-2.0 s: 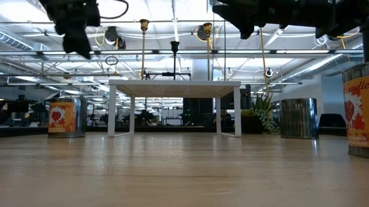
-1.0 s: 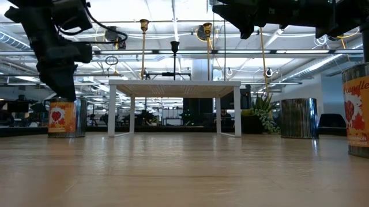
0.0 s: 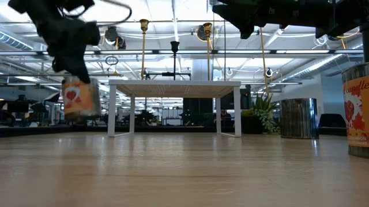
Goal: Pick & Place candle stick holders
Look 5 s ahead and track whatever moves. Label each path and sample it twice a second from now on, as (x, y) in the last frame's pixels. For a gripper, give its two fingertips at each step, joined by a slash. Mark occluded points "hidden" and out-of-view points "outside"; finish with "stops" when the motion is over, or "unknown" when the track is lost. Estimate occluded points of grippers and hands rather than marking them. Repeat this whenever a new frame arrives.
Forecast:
silver candle holder with orange label: (81, 98) (97, 47) (127, 46) (133, 61) (135, 66) (140, 66) stops
ribbed silver candle holder: (299, 118) (299, 118) (299, 118) (299, 118) (299, 118) (299, 118) (299, 118) (299, 118) (299, 118) (299, 118) (294, 108)
robot's left gripper: (88, 84)/(88, 84) (95, 23)/(95, 23) (132, 30)/(132, 30) (138, 53)/(138, 53) (145, 53)/(145, 52) (145, 48)/(147, 47) (133, 19)/(133, 16) (127, 22)/(126, 18) (120, 32)/(119, 28) stops
robot's right gripper: outside/(213, 9) outside/(213, 9) outside/(213, 9) (215, 5)/(213, 15) (215, 5)/(213, 16) (215, 5)/(213, 16) (219, 4)/(215, 16) (233, 39)/(230, 46) (286, 90)/(288, 89) (293, 106)/(294, 104) (292, 100)/(292, 100)

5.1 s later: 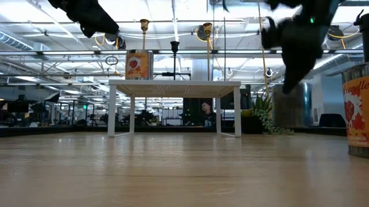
ribbed silver candle holder: (292, 105) (225, 35) (187, 43) (186, 64) (188, 65) (187, 65) (187, 65) (184, 65) (180, 66) stops
robot's right gripper: (286, 90)/(286, 91) (228, 1)/(228, 1) (189, 26)/(189, 26) (186, 53)/(186, 53) (183, 51)/(184, 52) (179, 42)/(180, 43) (206, 58)/(208, 59) (197, 68)/(199, 70) (212, 44)/(212, 49) (291, 3)/(280, 24) outside

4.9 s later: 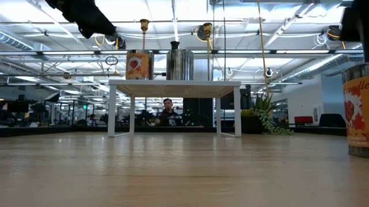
silver candle holder with orange label: (364, 110) (364, 110) (356, 99) (329, 41) (255, 39) (225, 51) (219, 63) stops
robot's right gripper: outside outside outside outside (261, 1)/(261, 1) (230, 26)/(230, 26) (223, 55)/(223, 55) (225, 48)/(225, 48) (223, 46)/(223, 47) (222, 47)/(222, 48) (220, 45)/(219, 46)

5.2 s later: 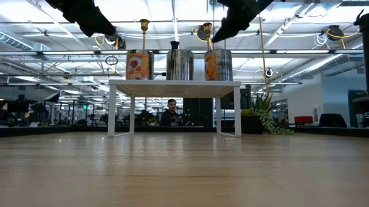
robot's left gripper: (115, 34)/(114, 31) (104, 10)/(102, 7) (89, 27)/(86, 24) (88, 30)/(85, 28) (84, 34)/(80, 32) (93, 51)/(90, 50) (94, 56)/(91, 55) (93, 60)/(90, 58) stops
robot's right gripper: (214, 39)/(213, 41) (228, 6)/(225, 9) (257, 20)/(257, 20) (272, 24)/(272, 24) (279, 39)/(279, 39) (281, 51)/(281, 51) (282, 64)/(282, 64) stops

